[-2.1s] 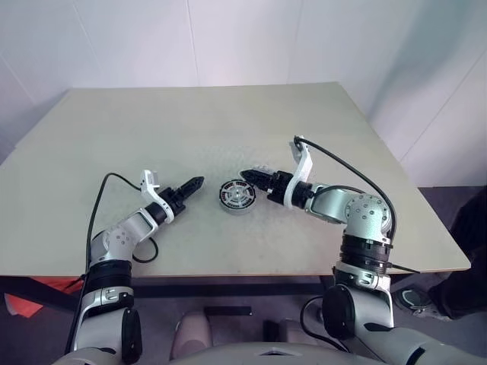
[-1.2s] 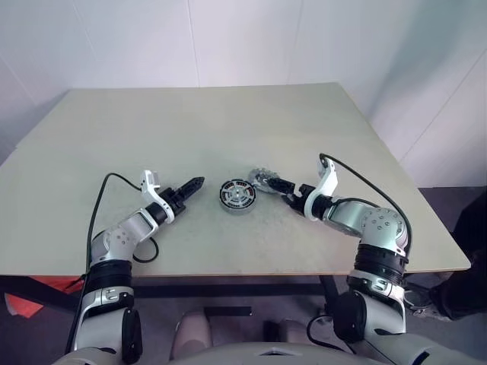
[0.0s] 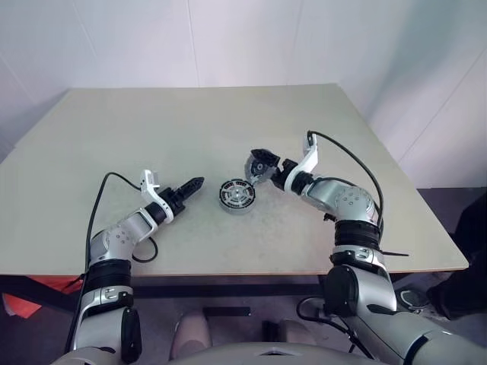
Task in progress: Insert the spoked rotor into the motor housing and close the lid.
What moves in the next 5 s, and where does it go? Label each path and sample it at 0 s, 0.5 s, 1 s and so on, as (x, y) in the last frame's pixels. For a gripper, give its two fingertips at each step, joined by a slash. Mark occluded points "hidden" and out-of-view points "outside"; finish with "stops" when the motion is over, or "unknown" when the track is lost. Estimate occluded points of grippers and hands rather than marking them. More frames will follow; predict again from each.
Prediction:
gray motor housing: (237, 198) (237, 198) (237, 198) (234, 198) (233, 198) (233, 198) (236, 200) (240, 202) (241, 204) stops
gray round lid: (259, 168) (240, 176) (235, 178) (233, 179) (231, 179) (231, 179) (236, 185) (240, 191) (240, 196) (242, 199) (243, 202)
spoked rotor: (237, 195) (237, 195) (237, 195) (234, 195) (233, 195) (233, 195) (236, 198) (240, 200) (241, 203) stops
right gripper: (251, 151)/(253, 168) (238, 152)/(249, 166) (229, 170)/(248, 158) (218, 182)/(237, 163) (219, 180)/(237, 163) (220, 181)/(235, 163) (226, 188)/(241, 173) (231, 194)/(245, 179) (232, 199)/(245, 182) (233, 203)/(246, 185) (234, 207)/(246, 187)

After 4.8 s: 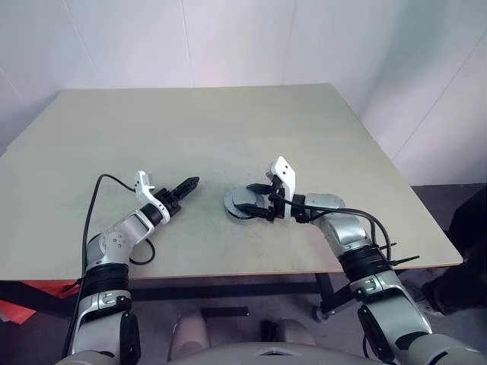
gray motor housing: (243, 206) (243, 207) (243, 206) (243, 205) (244, 205) (246, 205) (250, 208) stops
gray round lid: (243, 202) (243, 203) (243, 202) (243, 202) (244, 201) (246, 201) (250, 204) stops
left gripper: (199, 177)/(197, 182) (199, 178)/(196, 183) (204, 176)/(202, 182) (222, 184)/(219, 190) (230, 192)/(227, 198) (234, 196)/(231, 201) (239, 196)/(235, 201) (243, 196)/(239, 200) (244, 196)/(241, 201) (240, 196)/(237, 201) (237, 195)/(234, 201)
right gripper: (234, 205)/(247, 187) (234, 208)/(245, 187) (235, 208)/(246, 186) (235, 208)/(245, 186) (236, 207)/(246, 186) (238, 204)/(249, 184) (246, 195)/(259, 178) (255, 186)/(269, 173) (259, 187)/(272, 180) (252, 194)/(262, 196) (244, 201)/(251, 213)

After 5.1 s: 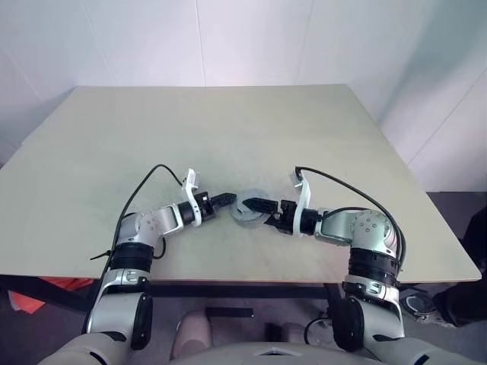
gray motor housing: (250, 210) (253, 198) (245, 166) (230, 153) (220, 156) (218, 156) (189, 159) (152, 165) (147, 170) (144, 173) (142, 174)
gray round lid: (250, 205) (253, 193) (245, 162) (230, 150) (220, 151) (218, 152) (189, 155) (152, 160) (147, 166) (143, 169) (141, 170)
left gripper: (237, 195)/(234, 201) (229, 188)/(226, 193) (209, 164)/(207, 170) (198, 148)/(202, 162) (208, 138)/(212, 160) (212, 139)/(213, 158) (182, 144)/(184, 161) (144, 151)/(148, 165) (138, 151)/(143, 168) (116, 149)/(120, 162) (161, 158)/(174, 167)
right gripper: (243, 202)/(250, 215) (249, 192)/(254, 205) (243, 160)/(247, 173) (228, 147)/(232, 161) (217, 150)/(222, 164) (215, 150)/(220, 164) (229, 145)/(234, 156) (243, 141)/(247, 148) (239, 144)/(243, 151) (234, 148)/(238, 154) (261, 156)/(275, 150)

